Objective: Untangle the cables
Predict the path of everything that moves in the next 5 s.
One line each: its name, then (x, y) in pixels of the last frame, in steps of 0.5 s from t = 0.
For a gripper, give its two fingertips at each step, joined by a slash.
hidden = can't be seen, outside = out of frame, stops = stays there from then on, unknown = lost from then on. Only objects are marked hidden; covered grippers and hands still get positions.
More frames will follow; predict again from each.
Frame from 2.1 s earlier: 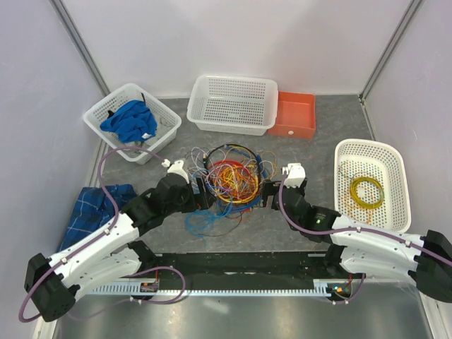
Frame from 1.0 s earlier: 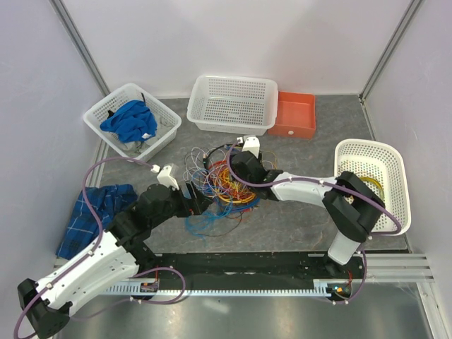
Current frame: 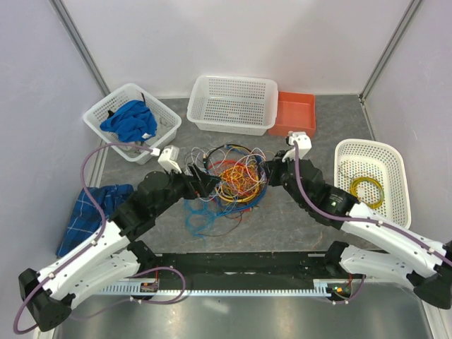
white cable: (232, 169) (244, 172) (242, 175) (234, 181) (226, 171) (226, 172) (235, 171) (253, 146) (273, 112) (276, 109) (279, 111)
robot's left gripper: (202, 179)/(219, 178) (224, 179)/(239, 179) (242, 162)/(247, 162) (236, 139)/(236, 139) (225, 123)/(225, 123) (224, 127)/(224, 127) (207, 152)/(226, 153) (201, 178)/(222, 174) (197, 189)/(218, 183) (212, 174)/(228, 175) (250, 158)/(264, 168)
robot's right gripper: (263, 163)/(263, 163) (266, 168)/(266, 168) (265, 174)/(265, 174) (269, 173)/(286, 170) (254, 189)/(268, 186) (246, 189)/(256, 187) (258, 157)/(258, 157) (280, 108)/(280, 108) (299, 44)/(299, 44) (292, 50)/(292, 50) (298, 63)/(298, 63)

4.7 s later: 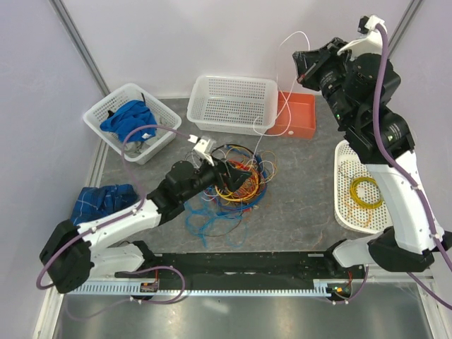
white cable: (277, 109) (280, 112) (284, 115) (287, 119) (283, 124) (262, 122) (237, 100) (233, 100) (233, 106) stops
robot's left gripper: (236, 165)/(251, 172) (258, 150)/(271, 158) (259, 152)/(274, 161) (261, 156)/(261, 156) (239, 72)/(239, 72) (262, 89)/(262, 89) (226, 73)/(226, 73) (218, 69)/(229, 64) (211, 72)/(225, 65) (216, 126)/(238, 120) (185, 171)/(204, 158)
robot's right gripper: (298, 53)/(298, 53) (297, 74)/(297, 74) (307, 77)/(307, 77) (317, 83)/(317, 83) (312, 119)/(312, 119) (282, 116)/(282, 116) (261, 102)/(261, 102) (243, 87)/(253, 90) (239, 99)/(256, 102) (234, 163)/(250, 163) (257, 173)/(273, 174)

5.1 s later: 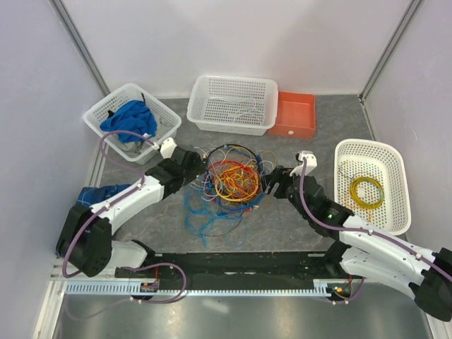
white cable: (202, 172) (202, 172) (212, 147) (223, 152) (225, 154) (227, 150) (243, 131) (259, 112) (270, 98) (281, 97) (285, 101)
robot's left gripper: (183, 178)/(201, 166) (190, 171)/(190, 171) (208, 122)/(208, 122) (228, 123)/(228, 123) (235, 123)/(235, 123) (235, 127)/(235, 127) (210, 135)/(221, 135) (192, 159)/(213, 154) (192, 174)/(212, 169) (208, 165)/(226, 167) (236, 133)/(256, 146)
robot's right gripper: (260, 177)/(276, 177) (266, 183)/(282, 183) (261, 185)/(277, 182) (249, 178)/(264, 173) (212, 178)/(227, 168) (210, 155)/(212, 154) (243, 126)/(243, 126) (290, 78)/(290, 78) (312, 43)/(312, 43) (307, 52)/(307, 52) (303, 65)/(303, 65)

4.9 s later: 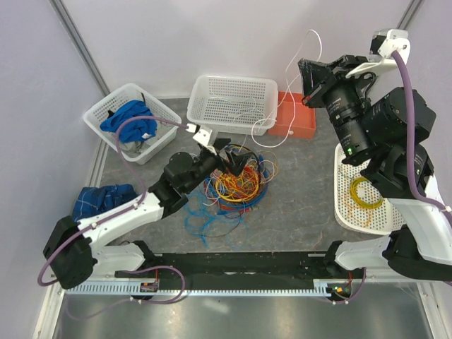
white cable: (284, 100) (288, 103) (290, 108) (274, 126) (263, 137) (256, 125) (247, 103) (242, 106) (242, 114) stops
robot's left gripper: (231, 139)/(251, 151) (252, 115)/(271, 128) (261, 116)/(261, 116) (241, 62)/(241, 62) (250, 101)/(250, 101) (237, 107)/(237, 107) (226, 69)/(226, 69) (217, 77)/(232, 70) (209, 84)/(227, 77) (220, 143)/(240, 137) (207, 167)/(225, 162)
robot's right gripper: (304, 59)/(304, 59) (299, 80)/(299, 80) (316, 88)/(316, 88) (305, 126)/(305, 126) (274, 142)/(274, 142) (260, 117)/(260, 117) (258, 71)/(258, 71) (238, 77)/(252, 79) (239, 107)/(255, 108) (251, 173)/(265, 172) (263, 173)/(263, 173)

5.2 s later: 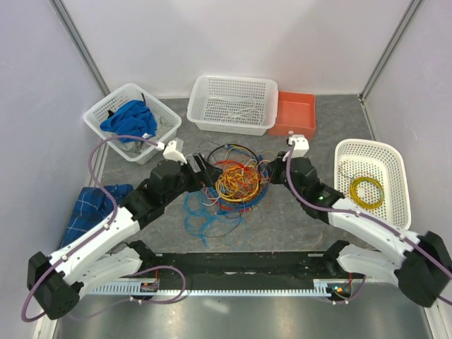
thin orange cable: (251, 177) (265, 140) (275, 103) (272, 100) (275, 102) (289, 77) (295, 67) (291, 92) (290, 103) (290, 109) (292, 113)
robot's left gripper: (203, 175)/(221, 170) (197, 181)/(214, 176) (203, 171)/(218, 167) (233, 163)/(245, 174) (216, 163)/(231, 167) (198, 191)/(211, 189) (198, 203)/(210, 200) (197, 205)/(210, 202) (198, 205)/(210, 203) (197, 205)/(210, 203) (193, 194)/(208, 190)
robot's right gripper: (267, 164)/(267, 164) (289, 99)/(289, 99) (300, 56)/(300, 56) (299, 58)/(299, 58) (296, 70)/(296, 70) (311, 30)/(311, 30) (329, 11)/(329, 11) (318, 40)/(318, 40) (307, 84)/(307, 84) (302, 95)/(314, 102) (279, 104)/(293, 110)

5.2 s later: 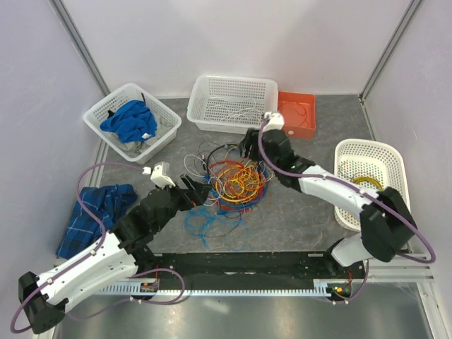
tangled yellow cable: (239, 182) (239, 182) (235, 172) (240, 173) (242, 175) (238, 175) (234, 175) (233, 176) (234, 179) (235, 182) (237, 184)
robot's left gripper: (193, 190)/(210, 185) (194, 201)/(211, 195) (191, 199)/(208, 193) (190, 171)/(207, 169) (222, 170)/(237, 175) (238, 166)/(238, 166) (222, 148)/(222, 148) (226, 153)/(226, 153) (226, 153)/(226, 153) (199, 149)/(220, 153) (231, 168)/(242, 182)
robot's right gripper: (240, 144)/(254, 144) (236, 187)/(246, 184) (239, 172)/(239, 172) (251, 158)/(251, 158) (251, 164)/(251, 164) (251, 168)/(251, 168) (250, 168)/(264, 164) (228, 165)/(238, 160) (226, 161)/(226, 161) (248, 153)/(248, 153) (249, 150)/(249, 150)

